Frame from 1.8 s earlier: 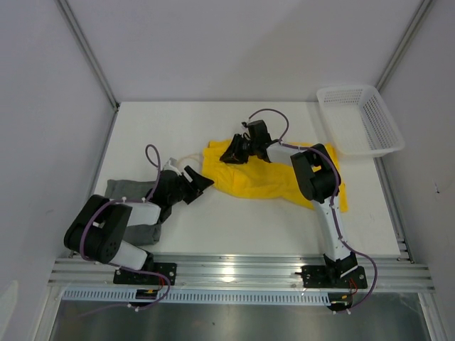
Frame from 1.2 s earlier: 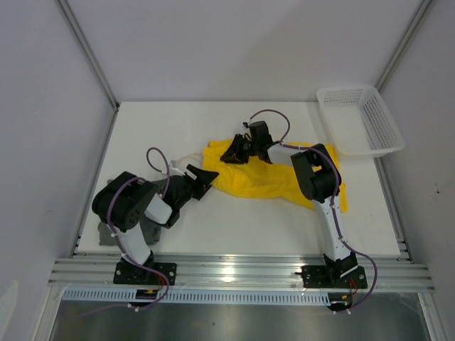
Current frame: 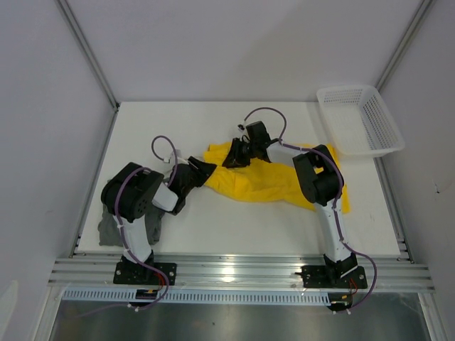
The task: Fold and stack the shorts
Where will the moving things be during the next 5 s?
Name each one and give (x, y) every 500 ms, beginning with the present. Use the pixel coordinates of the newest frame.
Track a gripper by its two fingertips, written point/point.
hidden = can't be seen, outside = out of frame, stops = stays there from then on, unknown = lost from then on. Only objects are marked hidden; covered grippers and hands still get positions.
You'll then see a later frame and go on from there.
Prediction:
yellow shorts: (277, 173) (279, 177) (275, 181) (266, 181) (261, 176) (255, 178) (252, 180) (251, 180) (251, 181) (247, 183) (243, 184)
robot's left gripper: (210, 170)/(215, 164) (213, 170)/(217, 166) (204, 158)/(210, 155) (197, 160)/(204, 158) (193, 158)/(200, 156) (190, 152)/(197, 150) (191, 150)/(197, 149) (191, 149)/(197, 148) (190, 149)/(197, 149) (188, 150)/(195, 149) (194, 147)/(201, 147)
robot's right gripper: (223, 167)/(226, 167) (227, 169)/(233, 170) (257, 173)/(257, 173) (256, 168)/(256, 168) (249, 163)/(249, 163) (250, 168)/(250, 168) (252, 175)/(252, 175) (245, 185)/(245, 185) (241, 191)/(241, 191) (235, 209)/(235, 209) (215, 205)/(215, 205)

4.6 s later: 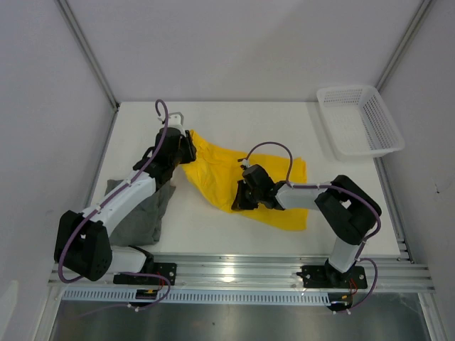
yellow shorts: (246, 183) (242, 185) (244, 187) (244, 187) (238, 187) (225, 188) (220, 190) stops
robot's left gripper: (188, 150)/(195, 149) (196, 147)/(203, 148) (197, 148)/(205, 149) (198, 146)/(205, 147) (199, 145)/(206, 147) (204, 151)/(210, 153) (204, 153)/(208, 154) (203, 151)/(206, 151) (209, 152)/(210, 152) (217, 161)/(218, 161) (220, 168)/(236, 172)
robot's right gripper: (233, 208)/(233, 208) (215, 206)/(215, 206) (229, 188)/(229, 188) (232, 194)/(232, 194) (221, 191)/(221, 191) (196, 190)/(196, 190) (193, 190)/(193, 190) (201, 172)/(201, 172) (235, 180)/(236, 180) (220, 179)/(220, 179) (218, 173)/(219, 173)

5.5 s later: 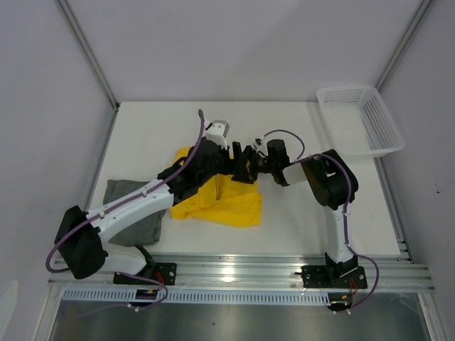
robot's left gripper: (226, 155)/(246, 159) (209, 147)/(229, 147) (201, 160)/(220, 159) (191, 164)/(210, 161) (189, 152)/(206, 147) (199, 154)/(213, 152) (208, 157)/(211, 157) (209, 159)/(212, 158) (203, 139)/(215, 137) (204, 140)/(216, 138) (222, 140)/(231, 140)
robot's right gripper: (225, 170)/(231, 178) (228, 169)/(231, 181) (222, 175)/(232, 185) (214, 189)/(227, 199) (214, 188)/(226, 198) (210, 182)/(221, 191) (211, 184)/(221, 191) (212, 185)/(213, 186) (212, 179)/(212, 179) (222, 173)/(222, 173) (221, 182)/(221, 182)

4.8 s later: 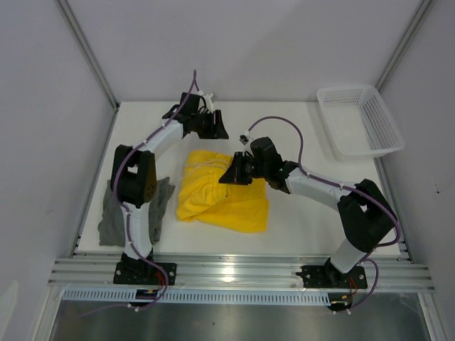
yellow shorts: (223, 192) (223, 193) (223, 193) (224, 189) (231, 188) (234, 188) (237, 186) (238, 185) (241, 183) (243, 180) (245, 180)
robot's left gripper: (219, 138)/(228, 138) (229, 150)/(234, 150) (226, 166)/(233, 166) (223, 164)/(230, 164) (224, 164)/(231, 164) (224, 163)/(231, 165) (224, 163)/(231, 165) (224, 163)/(230, 165) (225, 163)/(231, 165) stops
robot's right gripper: (221, 181)/(221, 181) (222, 183)/(222, 183) (221, 181)/(222, 181) (225, 183)/(225, 183) (235, 176)/(235, 176) (243, 169)/(243, 169) (253, 178)/(253, 178) (253, 171)/(254, 171) (259, 170)/(260, 170) (254, 165)/(263, 163) (264, 160)/(280, 162)

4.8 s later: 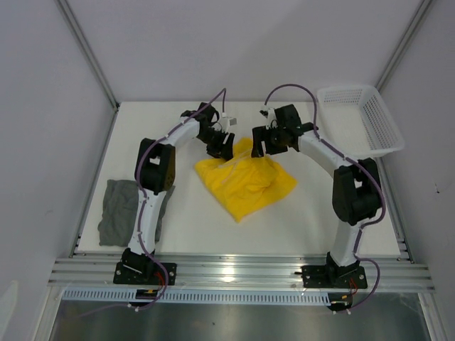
robot's left gripper: (225, 162)/(234, 164) (225, 163)/(235, 164) (222, 168)/(232, 167) (215, 175)/(226, 173) (213, 177)/(224, 175) (212, 177)/(224, 175) (212, 178)/(224, 175) (212, 178)/(223, 176) (207, 179)/(220, 177) (202, 169)/(218, 167) (208, 172)/(223, 170)
robot's right gripper: (253, 156)/(268, 153) (265, 176)/(279, 182) (266, 168)/(277, 176) (264, 166)/(270, 170) (258, 163)/(264, 166) (257, 164)/(263, 168) (258, 164)/(258, 164) (254, 151)/(254, 151) (251, 153)/(258, 155) (256, 145)/(266, 148) (254, 168)/(264, 170)

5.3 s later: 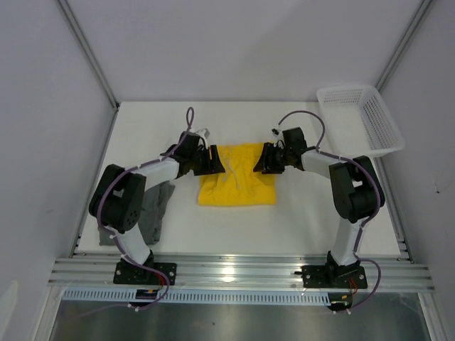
yellow shorts: (238, 175) (236, 173) (235, 173) (234, 172) (233, 172) (233, 172) (233, 172) (230, 172) (225, 176) (205, 176) (160, 178)
robot's left gripper: (212, 172)/(224, 171) (219, 170)/(219, 170) (216, 167)/(216, 167) (203, 167)/(219, 165) (193, 164)/(213, 162) (198, 172)/(217, 168) (194, 171)/(213, 167) (203, 168)/(213, 165) (207, 170)/(207, 170) (196, 169)/(196, 169) (145, 161)/(145, 161)
robot's right gripper: (254, 170)/(261, 172) (259, 171)/(259, 171) (262, 167)/(263, 168) (262, 160)/(269, 162) (259, 162)/(276, 167) (256, 167)/(272, 173) (255, 167)/(267, 172) (255, 172)/(261, 174) (254, 176)/(254, 176) (227, 175)/(227, 175) (185, 175)/(185, 175)

